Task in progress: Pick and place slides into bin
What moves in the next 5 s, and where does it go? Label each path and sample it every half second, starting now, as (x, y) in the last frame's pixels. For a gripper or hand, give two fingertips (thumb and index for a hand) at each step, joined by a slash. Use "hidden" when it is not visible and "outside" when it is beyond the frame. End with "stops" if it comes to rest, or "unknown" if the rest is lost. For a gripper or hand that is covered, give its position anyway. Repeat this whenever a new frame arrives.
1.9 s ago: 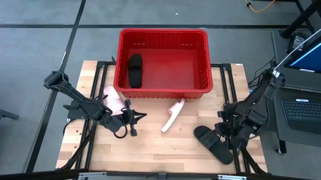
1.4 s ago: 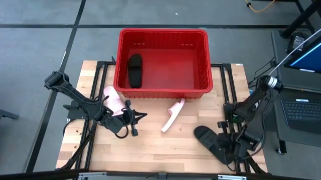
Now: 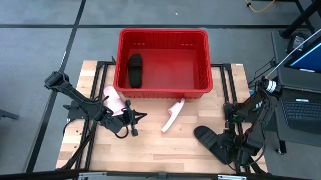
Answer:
black slide sandal: (213, 145) (213, 145) (212, 145) (212, 145) (210, 145) (208, 146) (203, 138) (196, 127) (190, 116) (188, 112) (188, 112)
robot's left gripper: (147, 114)/(147, 114) (147, 114)/(147, 114) (147, 114)/(147, 114) (147, 114)/(147, 114) (147, 114)/(147, 114) (149, 115)/(149, 115) (149, 113)/(149, 113) (154, 116)/(154, 116) (167, 121)/(167, 121) (178, 122)/(178, 122) (183, 125)/(183, 128)
robot's right gripper: (220, 142)/(220, 136) (219, 142)/(219, 136) (217, 141)/(218, 135) (216, 141)/(217, 135) (216, 138)/(216, 138) (213, 140)/(213, 139) (207, 132)/(207, 132) (198, 118)/(198, 117) (195, 106)/(195, 106) stops

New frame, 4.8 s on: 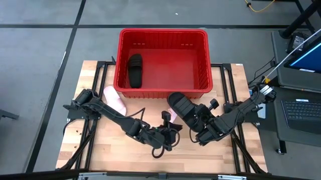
black slide sandal: (188, 112) (187, 112) (184, 111) (181, 112) (178, 110) (177, 108) (176, 108) (176, 108) (174, 106) (170, 101) (164, 90)
robot's left gripper: (182, 126)/(182, 128) (183, 120)/(184, 127) (182, 114)/(183, 120) (182, 113)/(183, 119) (178, 108)/(179, 114) (176, 106)/(177, 111) (175, 105)/(176, 108) (175, 106)/(175, 106) (173, 104)/(173, 104) (170, 99)/(170, 99) (160, 86)/(160, 86)
robot's right gripper: (193, 104)/(193, 104) (192, 105)/(192, 104) (190, 104)/(191, 103) (187, 105)/(187, 105) (186, 105)/(186, 105) (186, 105)/(187, 105) (186, 106)/(187, 106) (186, 108)/(186, 107) (185, 109)/(186, 108) (183, 116)/(185, 113) (187, 116)/(188, 113)

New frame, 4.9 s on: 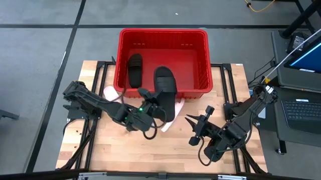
black slide sandal: (165, 93) (160, 78) (160, 67) (160, 57) (161, 56) (159, 59) (157, 58) (154, 60) stops
human hand: outside outside outside outside outside (125, 178)/(121, 175) (124, 174)/(120, 172) (121, 174)/(117, 171) stops
robot's left gripper: (163, 89)/(163, 90) (157, 71)/(157, 71) (158, 58)/(158, 58) (158, 49)/(158, 49) (158, 48)/(158, 48) (155, 51)/(155, 51) (154, 51)/(154, 51) (151, 52)/(151, 53) stops
robot's right gripper: (185, 117)/(187, 115) (194, 109)/(194, 108) (198, 106)/(198, 106) (202, 103)/(202, 103) stops

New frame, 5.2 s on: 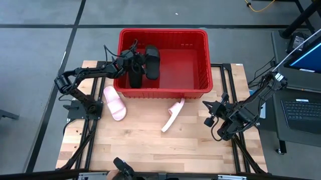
human hand: (120, 172)/(116, 170) (117, 170)/(114, 168) (118, 171)/(115, 168) (119, 171)/(116, 169) (121, 171)/(118, 169) (122, 171)/(119, 169) (124, 170)/(121, 168) (124, 168)/(121, 165) stops

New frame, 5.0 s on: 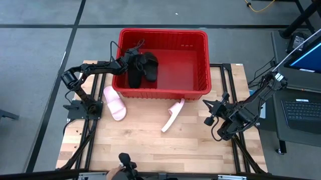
robot's left gripper: (148, 59)/(148, 59) (150, 57)/(150, 57) (151, 59)/(151, 60) (150, 61)/(150, 61) (149, 61)/(149, 63) (149, 61)/(150, 64) (150, 60)/(150, 63) (152, 60)/(153, 63) (152, 56)/(153, 60) (150, 52)/(151, 56) (141, 55)/(141, 55)

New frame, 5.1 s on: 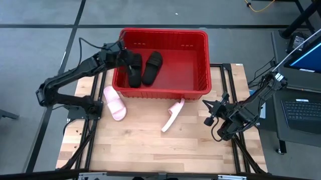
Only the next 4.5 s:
robot's left gripper: (140, 55)/(140, 55) (133, 58)/(133, 58) (130, 69)/(130, 69) (126, 80)/(126, 80) (120, 92)/(120, 92) (120, 106)/(120, 106) (117, 114)/(117, 114) (115, 118)/(115, 118) stops
robot's right gripper: (203, 101)/(203, 101) (203, 101)/(203, 101) (202, 101)/(203, 101) (202, 101)/(203, 101) (201, 102)/(201, 102) (200, 103)/(201, 103) (199, 107)/(199, 106) (198, 108)/(198, 108) stops

